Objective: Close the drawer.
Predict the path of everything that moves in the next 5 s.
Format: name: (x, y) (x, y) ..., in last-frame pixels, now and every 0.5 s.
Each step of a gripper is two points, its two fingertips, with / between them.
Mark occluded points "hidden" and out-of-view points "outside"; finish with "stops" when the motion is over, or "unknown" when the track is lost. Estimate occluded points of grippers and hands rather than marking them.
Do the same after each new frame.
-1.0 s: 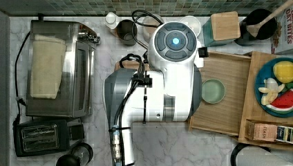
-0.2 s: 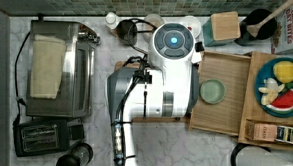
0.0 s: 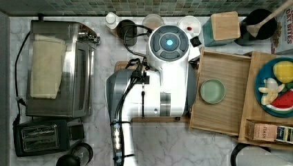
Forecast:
wooden drawer with black handle: (218, 92) (218, 92) (218, 92) (218, 92) (218, 92) (218, 92) (223, 92) (228, 93) (235, 94) (249, 96) (262, 98)
small green bowl: (213, 91) (213, 91) (213, 91) (213, 91) (213, 91) (213, 91) (218, 92) (222, 93) (230, 94) hidden hidden
robot gripper: (164, 66)/(167, 68) (158, 65)/(161, 67) (152, 65)/(154, 67) (151, 71)/(154, 73) (157, 76)/(159, 78) (170, 78)/(172, 81) (184, 82)/(186, 84) (191, 85)/(193, 87) (198, 84)/(200, 87) (214, 87)/(215, 90) (227, 90)/(228, 93)

